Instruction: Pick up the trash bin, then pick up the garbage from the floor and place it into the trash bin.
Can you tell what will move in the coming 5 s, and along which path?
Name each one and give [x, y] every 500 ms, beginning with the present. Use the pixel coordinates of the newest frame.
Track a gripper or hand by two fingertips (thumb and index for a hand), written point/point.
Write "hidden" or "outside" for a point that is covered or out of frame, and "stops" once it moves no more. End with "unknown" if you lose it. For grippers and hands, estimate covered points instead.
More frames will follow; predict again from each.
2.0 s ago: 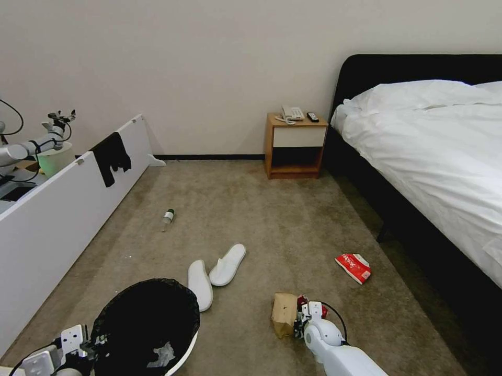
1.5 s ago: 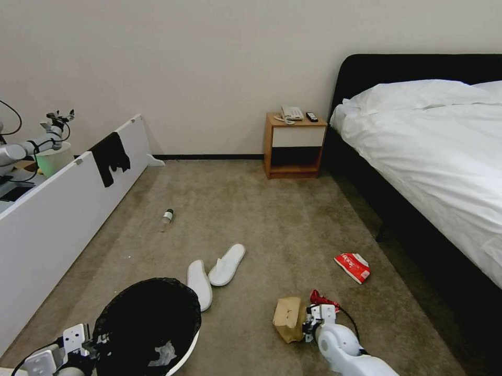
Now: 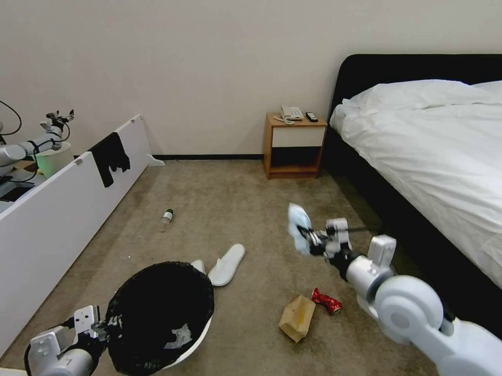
white trash bin with black liner: [161, 318] [161, 312] [158, 309] [156, 306] [155, 305] [155, 306] [155, 308] [155, 308] [151, 312] [146, 316] [146, 319]
light blue face mask: [300, 229] [209, 192] [161, 246] [140, 282] [162, 291] [169, 291] hidden [166, 320] [159, 324] [155, 328] [155, 331]
robot's left gripper: [121, 312]/[122, 311] [121, 302]/[122, 302] [120, 298]/[121, 297] [118, 295]/[118, 294] [117, 295]/[118, 294] [117, 296]/[118, 296] [117, 298]/[118, 297] [117, 298]/[118, 298] [110, 303]/[111, 303] [106, 308]/[107, 308] [106, 313]/[107, 313]
robot's right gripper: [298, 225]/[298, 225] [199, 190]/[199, 190] [144, 248]/[144, 248] [140, 287]/[140, 287] [165, 294]/[165, 294] [177, 284]/[167, 291] [189, 274]/[160, 294] [178, 277]/[142, 303] [224, 214]/[187, 229] [358, 176]/[320, 181] [416, 211]/[375, 208]

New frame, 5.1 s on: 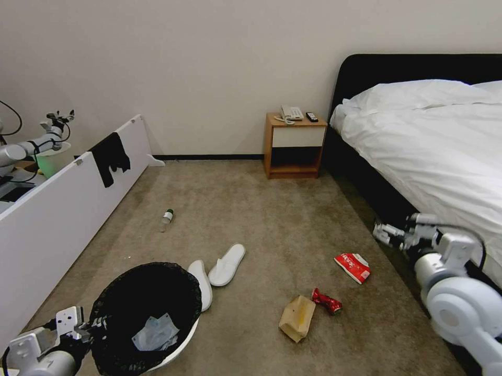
brown paper bag: [297, 318] [297, 318] [297, 318] [297, 318] [297, 318] [297, 318] [297, 318] [297, 320] [295, 324] [298, 314] [313, 263]
robot's right gripper: [414, 233]/[375, 227] [387, 288]/[355, 275] [365, 325]/[334, 313] [340, 333]/[312, 322] [321, 333]/[294, 321] [314, 329]/[289, 316] [312, 326]/[288, 314] [312, 326]/[291, 316] [301, 327]/[293, 324] [300, 315]/[299, 315] [313, 262]/[313, 262]

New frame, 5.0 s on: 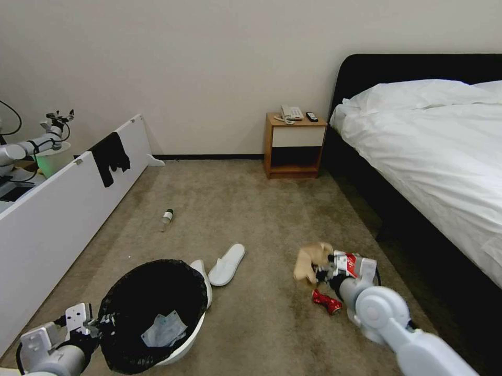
white trash bin with black liner: [153, 317] [153, 309] [154, 300] [155, 299] [155, 299] [155, 299] [155, 299] [155, 300] [155, 300] [155, 301] [152, 303]
light blue face mask: [164, 329] [166, 321] [169, 313] [170, 312] [171, 312] [171, 312] [171, 312] hidden hidden hidden hidden
brown paper bag: [313, 263] [246, 228] [178, 192] [142, 254] [164, 279] [167, 281] [170, 284] [168, 288] [164, 302] [165, 309] [161, 311]
small white wall hook: hidden hidden hidden hidden hidden hidden hidden hidden hidden [13, 80] [29, 87]
human hand: outside outside outside outside outside outside outside outside outside [9, 76]/[18, 80] [26, 84]/[34, 87]
robot's left gripper: [114, 310]/[114, 310] [113, 298]/[114, 298] [114, 295]/[115, 294] [116, 293]/[116, 293] [117, 293]/[118, 292] [118, 293]/[119, 293] [117, 293]/[118, 293] [118, 294]/[118, 293] [117, 294]/[118, 294] [117, 295]/[118, 295] [113, 298]/[114, 297]
robot's right gripper: [313, 262]/[313, 262] [278, 198]/[278, 198] [180, 202]/[180, 202] [149, 260]/[148, 260] [170, 282]/[170, 282] [169, 287]/[169, 287] [171, 287]/[170, 287] [177, 286]/[169, 291] [185, 280]/[158, 297] [193, 274]/[157, 297] [223, 218]/[185, 233]

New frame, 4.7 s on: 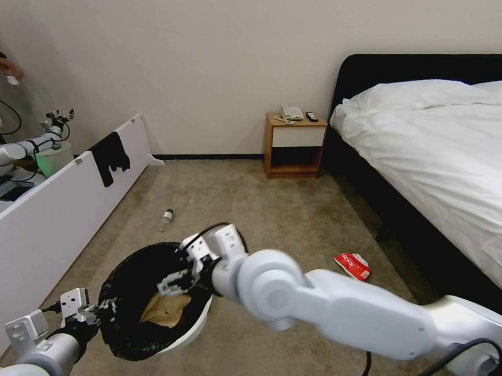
white trash bin with black liner: [155, 302] [150, 305] [145, 309] [142, 312] [144, 314] [148, 317] [150, 319] [147, 319] [144, 320] stops
brown paper bag: [166, 309] [158, 313] [155, 316] [151, 319] [152, 321] [155, 323] [155, 325] [152, 326] [150, 327] stops
crushed red can: hidden [327, 302] [327, 302] [327, 302] [327, 302] [327, 302] [327, 302] [329, 308] [336, 330] [340, 344] [340, 344]
small white wall hook: [13, 80] [40, 92] [53, 99] [59, 101] [62, 102] [63, 101] [63, 100] [61, 101] [54, 103] stops
human hand: [9, 76]/[18, 80] [37, 89]/[44, 92] [49, 96]/[57, 98] [55, 98]/[62, 100] [58, 99]/[65, 100] [58, 98]/[66, 99] [59, 97]/[67, 99] [56, 98]/[64, 99] [48, 101]/[57, 102] [45, 102]/[53, 104] [45, 103]/[53, 104]
robot's left gripper: [117, 296]/[118, 296] [110, 300]/[111, 299] [104, 306]/[105, 306] [100, 310]/[101, 309] [103, 312]/[104, 311] [107, 314]/[108, 313] [108, 314]/[109, 314] [103, 316]/[104, 316] [101, 317]/[102, 317] stops
robot's right gripper: [194, 264]/[157, 285] [265, 187]/[229, 196] [392, 167]/[350, 173] [418, 178]/[374, 180] [485, 169]/[430, 163] [434, 214]/[381, 215] [416, 230]/[366, 231] [420, 228]/[370, 230] [423, 226]/[372, 227] [420, 224]/[370, 227] [435, 244]/[389, 246]

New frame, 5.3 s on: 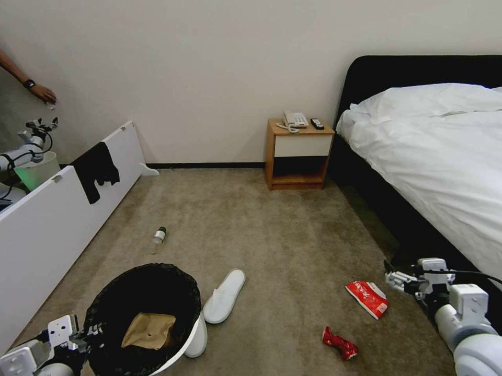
human hand: [45, 103]/[53, 104] [45, 102]/[53, 104] [45, 102]/[53, 103] [45, 102]/[53, 103] [45, 102]/[53, 103] [46, 103]/[53, 103] [46, 104]/[53, 105] [44, 106]/[54, 106] [41, 108]/[54, 107] [42, 107]/[56, 107] [28, 102]/[40, 103]
robot's right gripper: [431, 261]/[387, 263] [394, 296]/[359, 303] [394, 318]/[361, 327] [398, 331]/[366, 340] [371, 331]/[344, 340] [368, 336]/[340, 347] [359, 333]/[333, 344] [349, 334]/[324, 346] [350, 340]/[328, 351] [353, 343]/[332, 353] [347, 349]/[335, 354]

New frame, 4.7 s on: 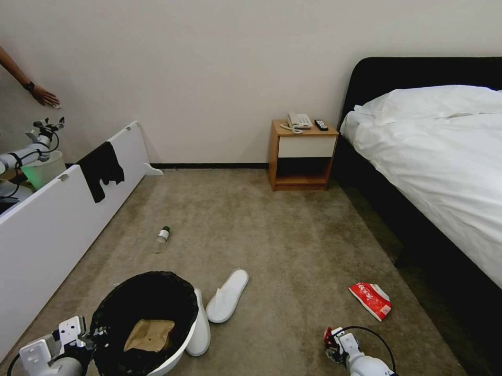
white trash bin with black liner: [144, 328] [145, 327] [145, 327] [148, 321] [152, 308] [156, 309] [156, 306] stops
brown paper bag: [150, 335] [151, 334] [151, 333] [154, 328] [160, 315] [163, 315] [162, 313] stops
crushed red can: [340, 344] [341, 345] [340, 340] [344, 294] [329, 219] [256, 192] [190, 228] [183, 262] [181, 272] [180, 283] [179, 294]
human hand: [44, 105]/[56, 107] [17, 99]/[30, 100] outside outside outside outside outside outside outside outside [47, 107]/[54, 106]
robot's left gripper: [104, 325]/[105, 325] [105, 324]/[106, 324] [105, 324]/[106, 323] [107, 320]/[108, 319] [113, 305]/[114, 304] [116, 303]/[117, 302] [116, 300]/[117, 299] [116, 298]/[117, 297] stops
robot's right gripper: [350, 346]/[333, 354] [349, 349]/[340, 353] [344, 341]/[338, 344] [348, 307]/[341, 309] [327, 212]/[320, 214] [247, 191]/[241, 193] [192, 230]/[185, 235] [187, 262]/[180, 267] [178, 276]/[171, 282] [176, 285]/[170, 290] [184, 284]/[170, 296]

